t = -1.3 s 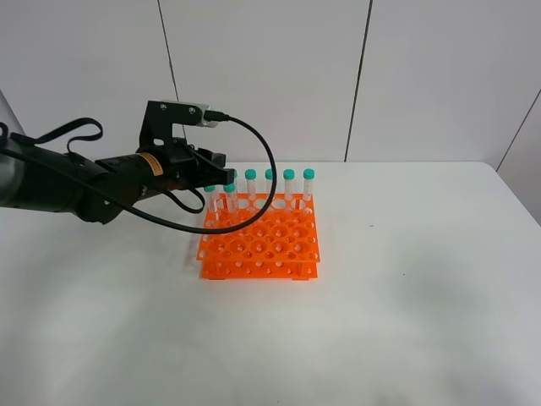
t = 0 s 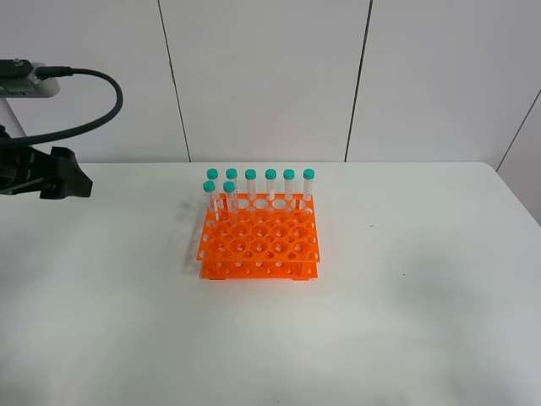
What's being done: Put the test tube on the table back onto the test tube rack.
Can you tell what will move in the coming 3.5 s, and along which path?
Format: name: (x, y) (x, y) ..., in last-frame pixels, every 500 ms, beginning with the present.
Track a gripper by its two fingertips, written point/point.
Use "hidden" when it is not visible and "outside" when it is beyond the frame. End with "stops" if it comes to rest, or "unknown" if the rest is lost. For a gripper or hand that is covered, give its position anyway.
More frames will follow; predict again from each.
black robot gripper: (90, 191)/(86, 180) (33, 260)/(34, 247) outside outside outside outside outside outside

